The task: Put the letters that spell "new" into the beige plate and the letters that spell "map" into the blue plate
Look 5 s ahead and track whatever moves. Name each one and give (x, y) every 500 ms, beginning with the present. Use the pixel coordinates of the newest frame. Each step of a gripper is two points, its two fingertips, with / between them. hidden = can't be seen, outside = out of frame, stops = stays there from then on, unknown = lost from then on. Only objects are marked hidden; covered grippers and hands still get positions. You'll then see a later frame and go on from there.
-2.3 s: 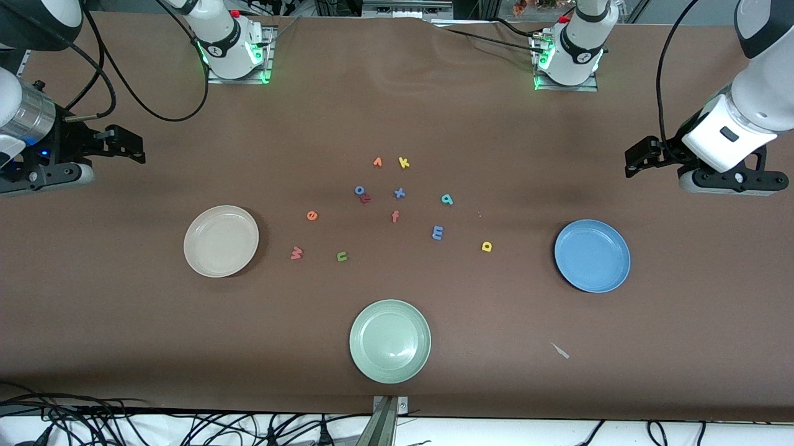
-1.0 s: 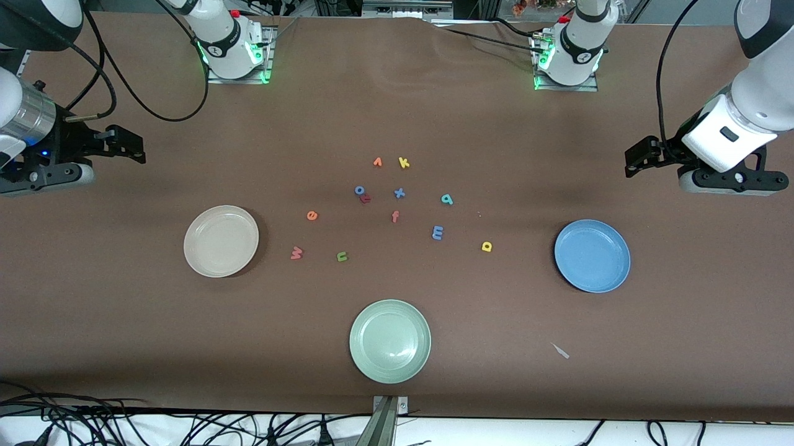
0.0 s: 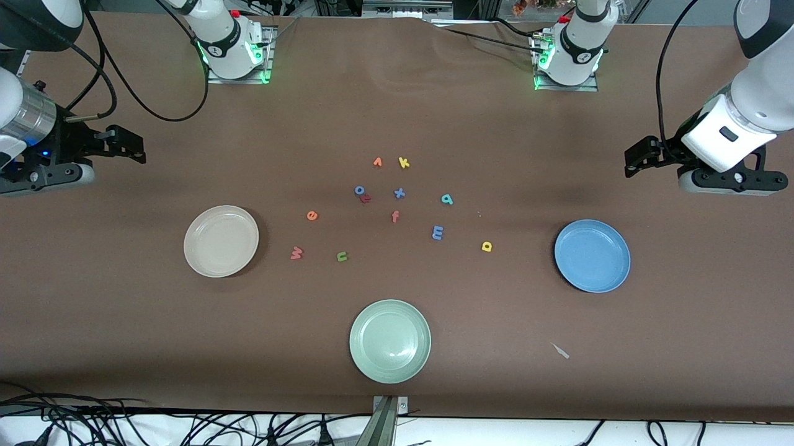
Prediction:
robot's left gripper: (626, 173)/(674, 176) (625, 173)/(673, 176) (625, 173)/(673, 176) (620, 174)/(668, 177) (569, 185)/(611, 191) (521, 227)/(557, 235) (487, 235)/(521, 242) (475, 235)/(508, 243) (471, 233)/(504, 240) (475, 237)/(505, 243) (470, 243)/(496, 249)
robot's right gripper: (94, 167)/(142, 159) (98, 168)/(146, 161) (120, 181)/(166, 175) (178, 198)/(220, 193) (246, 217)/(284, 213) (273, 216)/(308, 213) (287, 221)/(320, 219) (292, 221)/(323, 220) (297, 219)/(325, 218) (302, 220)/(324, 218) (307, 220)/(320, 219)

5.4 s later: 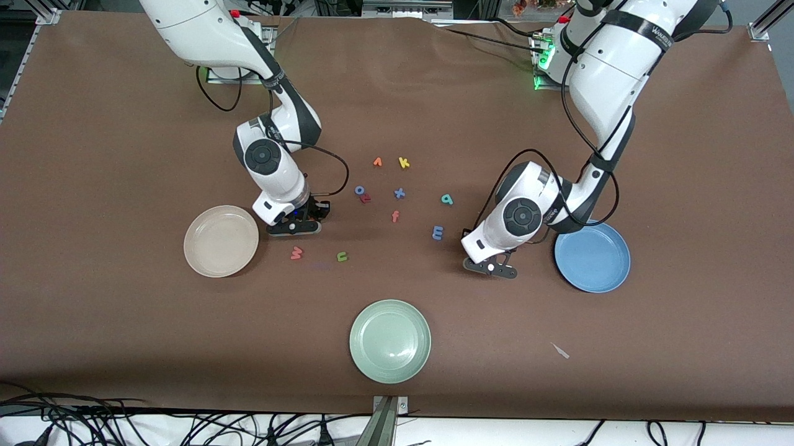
robot's left gripper: (471, 243)/(488, 247) (479, 246)/(488, 249) (518, 251)/(528, 254) (589, 253)/(599, 257) (576, 249)/(600, 258) (521, 238)/(555, 247) (449, 205)/(482, 210) (432, 195)/(461, 193) (438, 200)/(459, 196) (437, 202)/(451, 199) (444, 202)/(453, 200)
robot's right gripper: (307, 222)/(317, 221) (263, 234)/(274, 232) (226, 237)/(242, 232) (240, 237)/(258, 232) (276, 247)/(294, 243) (290, 257)/(307, 254) (288, 257)/(306, 255) (290, 258)/(301, 257) (261, 257)/(272, 254) (215, 248)/(226, 244) (206, 243)/(224, 236)

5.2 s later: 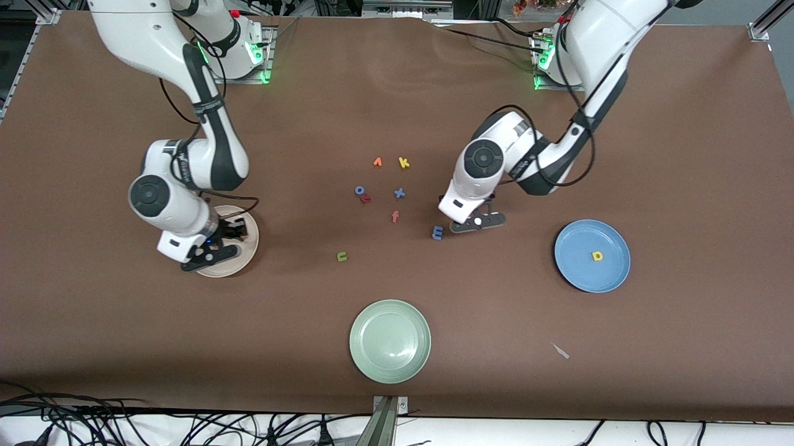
green letter n: (341, 256) (341, 256) (341, 256) hidden hidden hidden hidden hidden hidden hidden (231, 234)
robot's left gripper: (457, 206)/(467, 205) (528, 237)/(538, 237) (578, 255)/(589, 257) (571, 260)/(594, 266) (539, 255)/(573, 267) (461, 232)/(495, 243) (425, 210)/(456, 221) (403, 204)/(433, 214) (424, 224)/(454, 234) (429, 229)/(453, 237) (430, 234)/(439, 237)
robot's right gripper: (224, 244)/(242, 238) (294, 239)/(314, 236) (318, 257)/(340, 253) (329, 263)/(352, 259) (335, 261)/(352, 259) (333, 260)/(342, 259) (276, 254)/(286, 251) (221, 245)/(230, 241) (218, 241)/(237, 234) (215, 236)/(240, 228) (200, 216)/(238, 206)

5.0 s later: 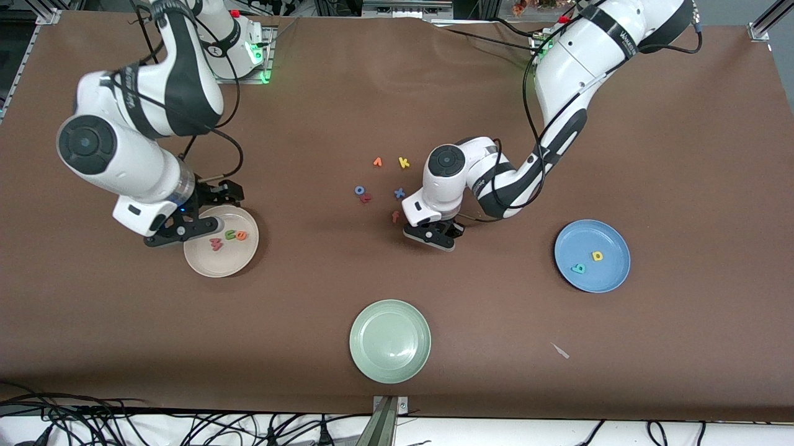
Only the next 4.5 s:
robot's left gripper: (431, 234)/(439, 237) (449, 242)/(458, 245) (538, 259)/(548, 263) (577, 246)/(588, 251) (586, 248)/(618, 261) (632, 237)/(679, 248) (680, 195)/(733, 201) (647, 177)/(696, 182) (651, 175)/(700, 180) (657, 169)/(707, 173)
robot's right gripper: (196, 214)/(236, 204) (179, 210)/(223, 199) (151, 190)/(197, 177) (122, 163)/(169, 152) (118, 157)/(164, 147) (111, 157)/(158, 148) (103, 157)/(152, 148) stops

